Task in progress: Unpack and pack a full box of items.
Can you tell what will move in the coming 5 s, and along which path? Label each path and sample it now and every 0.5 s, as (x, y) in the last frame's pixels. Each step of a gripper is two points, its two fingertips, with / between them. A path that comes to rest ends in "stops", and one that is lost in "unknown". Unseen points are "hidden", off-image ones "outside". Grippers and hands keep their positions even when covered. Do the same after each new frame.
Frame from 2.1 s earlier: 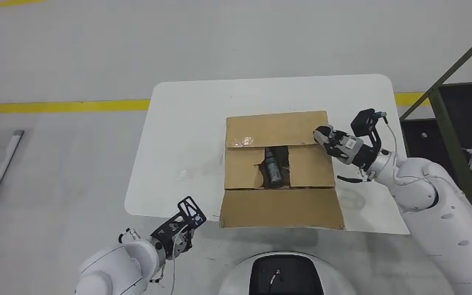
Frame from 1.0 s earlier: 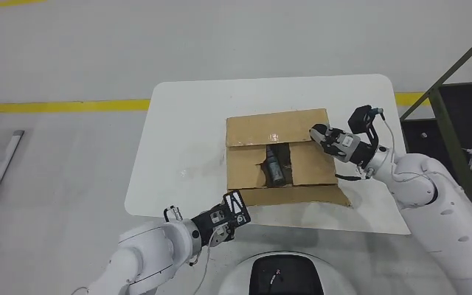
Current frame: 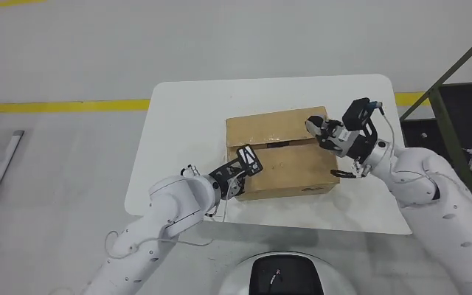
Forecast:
clear tape strip: (202, 169) (202, 169) hidden (202, 169) (202, 169) (202, 169) (203, 169) (205, 167) (210, 163) (215, 159) (225, 153)
robot's left gripper: (248, 173)/(248, 173) (241, 164)/(250, 181) (177, 139)/(212, 179) (177, 144)/(212, 181) (190, 146)/(221, 179) (190, 148)/(219, 180) (202, 148)/(229, 178) (203, 143)/(217, 153) (199, 138)/(210, 145) (184, 115)/(225, 139) (201, 104)/(242, 132)
robot's right gripper: (305, 122)/(305, 121) (295, 131)/(295, 131) (292, 131)/(292, 130) (294, 130)/(295, 130) (295, 128)/(295, 128) (296, 127)/(297, 127) (295, 127)/(295, 127) (293, 128)/(294, 127) (293, 127)/(293, 127) (294, 125)/(294, 125) (311, 107)/(312, 107)

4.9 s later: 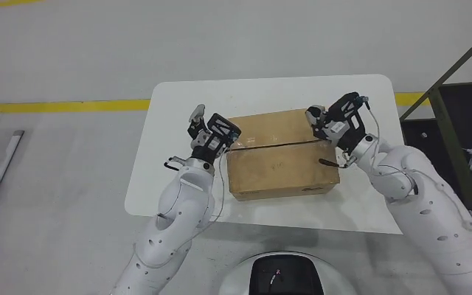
clear tape strip: (222, 153) (239, 153) (250, 151) (245, 151) (247, 144) (248, 142) (248, 142) (248, 142) (248, 140) (251, 133) (254, 120)
robot's left gripper: (196, 105)/(237, 132) (231, 100)/(265, 135) (275, 105)/(301, 146) (226, 106)/(266, 141) (164, 148)/(211, 170) (166, 155)/(212, 176) stops
robot's right gripper: (306, 112)/(306, 111) (341, 101)/(341, 101) (364, 101)/(365, 101) (341, 113)/(360, 101) (298, 162)/(316, 109) (294, 159)/(308, 106) (286, 159)/(271, 120) (267, 151)/(255, 133) (259, 148)/(251, 139) (255, 124)/(255, 123) (264, 109)/(264, 109)

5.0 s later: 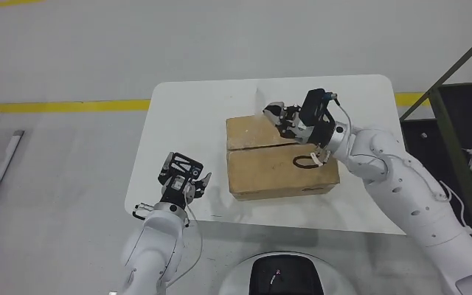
clear tape strip: (254, 120) (252, 125) (251, 131) (251, 131) (251, 131) (251, 131) (251, 131) (250, 127) (249, 123) (240, 116) (228, 113)
robot's left gripper: (166, 155)/(212, 176) (171, 154)/(217, 175) (186, 150)/(231, 175) (181, 150)/(226, 174) (181, 150)/(226, 174) (181, 150)/(226, 174) (181, 150)/(226, 174) (181, 150)/(226, 174) (181, 150)/(226, 174) (185, 150)/(231, 174) (200, 152)/(243, 178)
robot's right gripper: (264, 109)/(264, 109) (263, 106)/(263, 106) (271, 80)/(271, 79) (287, 98)/(303, 76) (276, 120)/(305, 110) (275, 121)/(307, 109) (251, 120)/(281, 110) (252, 122)/(274, 112) (261, 119)/(266, 117) (246, 106)/(246, 106) (231, 107)/(232, 107)

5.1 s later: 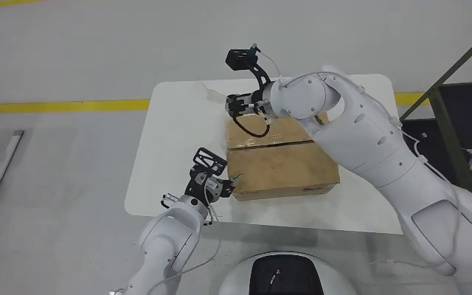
clear tape strip: (226, 112) (218, 116) (228, 121) (249, 135) (258, 140) (261, 141) (263, 143) (264, 144) (265, 144) (265, 144) (269, 144)
robot's left gripper: (201, 152)/(244, 178) (200, 154)/(241, 178) (198, 152)/(240, 175) (197, 153)/(239, 176) (197, 153)/(239, 176) (194, 146)/(238, 171) (220, 141)/(235, 150) (238, 144)/(238, 144) (240, 144)/(240, 144) stops
robot's right gripper: (227, 108)/(227, 108) (216, 110)/(217, 110) (230, 120)/(231, 120) (265, 134)/(265, 134) (273, 133)/(274, 133) (274, 138)/(275, 138) (278, 142)/(278, 142) (279, 144)/(281, 144) (277, 144)/(282, 144) (276, 142)/(288, 143) (294, 140)/(308, 143)

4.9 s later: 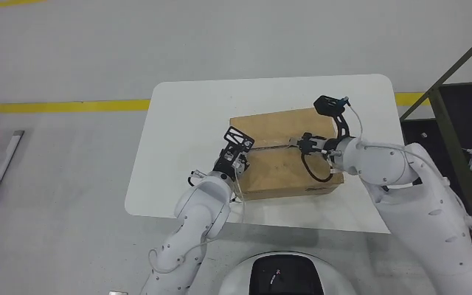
clear tape strip: (268, 145) (269, 141) (269, 139) (269, 139) (269, 139) (269, 139) (269, 139) (271, 138) (272, 133) (274, 135) (277, 138)
robot's right gripper: (288, 141)/(303, 143) (316, 140)/(331, 145) (329, 120)/(356, 134) (309, 107)/(331, 116) (277, 108)/(307, 108) (272, 116)/(285, 114) (285, 115)/(286, 115) (292, 120)/(293, 120) (297, 108)/(297, 108) (299, 116)/(300, 116) (310, 119)/(310, 119)

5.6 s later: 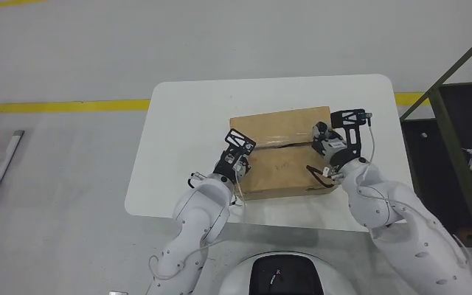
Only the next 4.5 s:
robot's left gripper: (244, 147)/(245, 148) (245, 148)/(245, 148) (244, 145)/(244, 145) (262, 139)/(262, 140) (263, 140)/(263, 141) (264, 143)/(264, 143) (265, 143)/(265, 144) (258, 137)/(273, 149) (218, 129)/(262, 157) (161, 150)/(209, 167)
robot's right gripper: (314, 127)/(314, 127) (314, 134)/(315, 134) (316, 132)/(317, 132) (316, 136)/(316, 136) (318, 136)/(319, 136) (317, 134)/(333, 132) (344, 137)/(362, 138) (359, 135)/(382, 138) (372, 120)/(373, 120) (272, 126)/(273, 126)

